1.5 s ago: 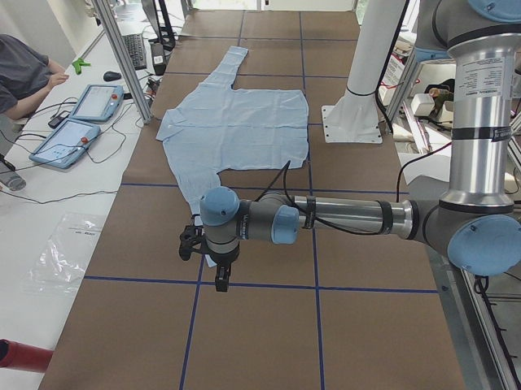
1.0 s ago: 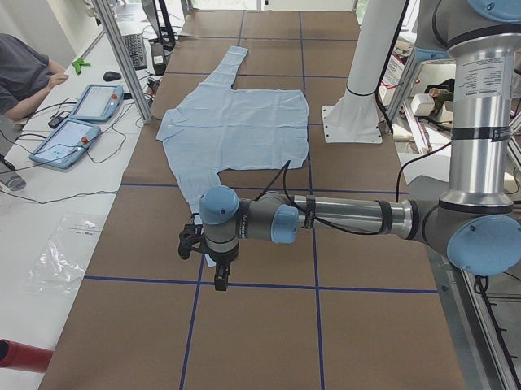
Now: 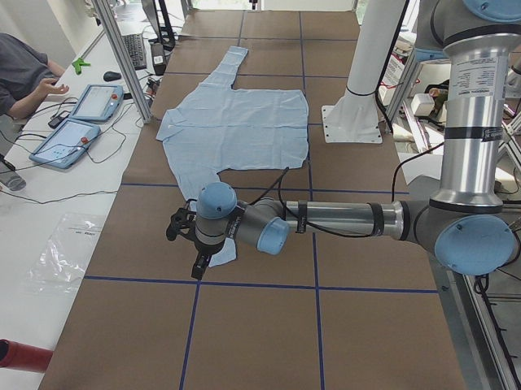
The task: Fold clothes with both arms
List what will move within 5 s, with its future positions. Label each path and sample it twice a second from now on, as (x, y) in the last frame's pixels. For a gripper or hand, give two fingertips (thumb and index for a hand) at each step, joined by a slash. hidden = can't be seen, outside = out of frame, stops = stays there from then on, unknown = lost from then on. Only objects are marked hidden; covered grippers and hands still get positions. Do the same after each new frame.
robot's left gripper: (200, 274)/(212, 247) (188, 272)/(201, 246) (185, 269)/(199, 244) (183, 268)/(198, 242) (183, 267)/(197, 242) (182, 267)/(197, 242) (182, 267)/(197, 242) (182, 268)/(197, 243) (183, 270)/(197, 245) (184, 273)/(198, 248) (183, 275)/(197, 249)
robot's right gripper: (255, 10)/(252, 4) (244, 35)/(242, 29) (245, 48)/(243, 41) (246, 51)/(244, 44) (244, 52)/(244, 48) (244, 51)/(244, 49) (240, 49)/(240, 48) (226, 48)/(226, 48) (214, 51)/(214, 51) (210, 71)/(210, 71) (213, 103)/(213, 103)

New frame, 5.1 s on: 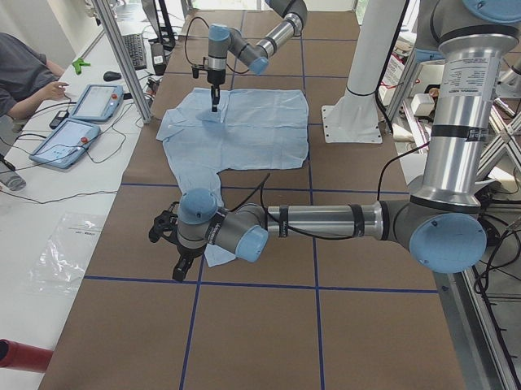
hand on the left: (64, 83)/(68, 85) (63, 82)/(68, 85) (63, 82)/(68, 85) (63, 82)/(70, 85) (64, 82)/(71, 85) (60, 79)/(65, 83) (57, 78)/(62, 82) (55, 77)/(60, 81) (54, 78)/(60, 83) (54, 84)/(61, 90) (53, 88)/(61, 95)
robot's left gripper: (182, 275)/(196, 250) (175, 282)/(189, 256) (174, 282)/(185, 256) (195, 272)/(199, 246) (216, 263)/(217, 241) (219, 264)/(220, 245) (217, 269)/(218, 253) (217, 269)/(217, 254) (217, 266)/(218, 255) (217, 259)/(217, 256) (214, 240)/(214, 240)
robot's right gripper: (215, 112)/(215, 112) (225, 136)/(223, 129) (229, 133)/(225, 123) (224, 109)/(222, 98) (224, 81)/(222, 71) (226, 74)/(223, 65) stops

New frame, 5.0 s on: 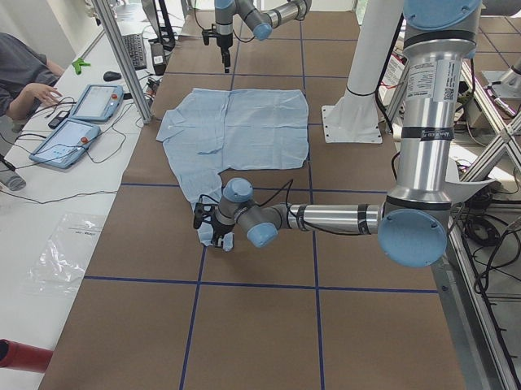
light blue shirt: (229, 141) (230, 138) (230, 136) (231, 133) stops
hand on the left: (54, 89)/(62, 96) (42, 76)/(50, 84) (29, 64)/(38, 72) (24, 60)/(32, 67) (19, 58)/(28, 65) (22, 57)/(30, 64) (29, 55)/(37, 63) stops
hand on the right: outside outside outside outside outside outside (42, 62)/(41, 68) (36, 55)/(33, 59) (34, 53)/(30, 56) stops
robot's left gripper: (214, 242)/(214, 241) (207, 189)/(207, 188) (203, 141)/(203, 141) (197, 103)/(197, 103) (196, 83)/(196, 83) (203, 84)/(203, 84) (212, 94)/(212, 93) (220, 97)/(220, 97) (224, 98)/(222, 85) (228, 109)/(225, 93) (241, 120)/(239, 104)
robot's right gripper: (228, 73)/(226, 64) (231, 70)/(229, 61) (231, 61)/(228, 52) (233, 54)/(229, 46) (234, 54)/(230, 45) (234, 54)/(230, 45) (235, 54)/(231, 45) (236, 53)/(232, 45) (235, 53)/(232, 45) (239, 62)/(237, 54) (258, 77)/(257, 69)

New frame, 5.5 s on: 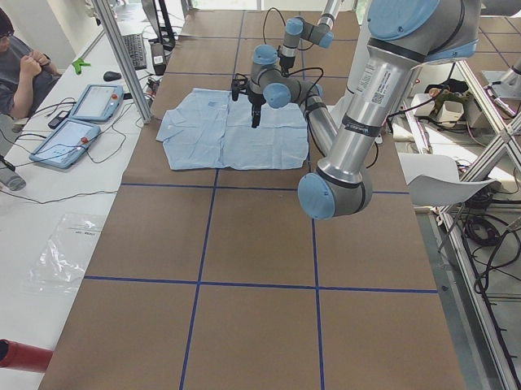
robot's left gripper: (253, 127)/(254, 110) (256, 126)/(256, 109) (256, 124)/(256, 107) (255, 124)/(256, 107) (255, 124)/(256, 108) (255, 125)/(256, 108) (255, 126)/(255, 110) (260, 141)/(260, 125) (285, 167)/(282, 151) (294, 170)/(290, 156) (295, 169)/(291, 157)
robot's right gripper: (282, 90)/(282, 82) (293, 92)/(292, 83) (298, 94)/(297, 84) (300, 96)/(299, 88) (301, 95)/(300, 90) (301, 94)/(301, 92) (300, 92)/(300, 92) (299, 89)/(299, 89) (297, 88)/(297, 88) stops

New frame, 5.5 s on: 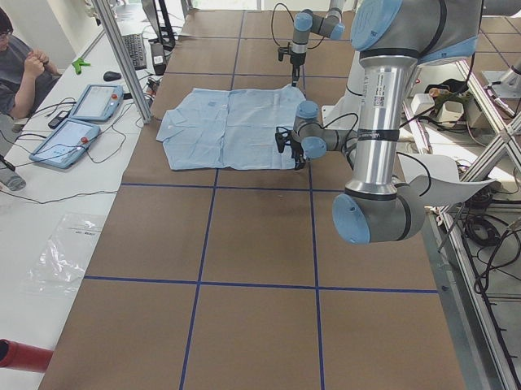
robot's left gripper: (296, 169)/(294, 158) (299, 170)/(296, 160) (300, 170)/(297, 161) (301, 168)/(299, 162) (300, 162)/(300, 162) (302, 155)/(302, 155) (300, 156)/(300, 156) (295, 155)/(295, 155) (291, 151)/(291, 151) (290, 149)/(290, 148) (287, 146)/(287, 146)
robot's right gripper: (294, 86)/(294, 86) (294, 86)/(294, 86) (293, 85)/(293, 85) (292, 85)/(292, 85) (292, 85)/(292, 85) (289, 83)/(289, 82) (288, 81)/(288, 81) (286, 78)/(286, 78) (281, 74)/(281, 74) (279, 70)/(279, 70) (276, 67)/(276, 67)

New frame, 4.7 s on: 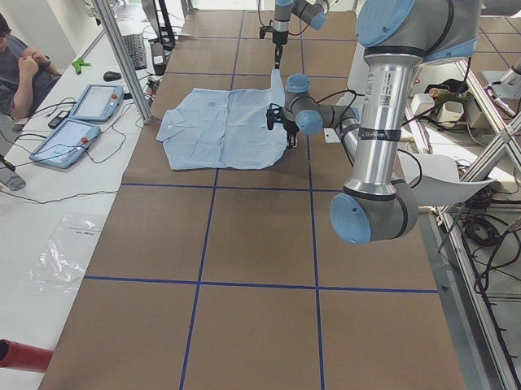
light blue shirt: (226, 128) (223, 127) (219, 126) (213, 125) (209, 126) (205, 128) stops
robot's left gripper: (289, 148)/(289, 148) (284, 144)/(284, 144) (266, 132)/(266, 132) (239, 128)/(239, 128) (212, 127)/(212, 127) (197, 137)/(197, 137) (191, 142)/(191, 142) (189, 143)/(189, 143) (189, 146)/(188, 137) (190, 143)/(189, 126) (191, 141)/(190, 124)
robot's right gripper: (278, 69)/(278, 69) (275, 66)/(275, 66) (264, 64)/(264, 64) (244, 59)/(244, 59) (225, 60)/(225, 60) (214, 66)/(214, 66) (207, 74)/(207, 73) (204, 77)/(204, 77) (203, 79)/(207, 75) (225, 86)/(228, 79) (240, 91)/(242, 84)

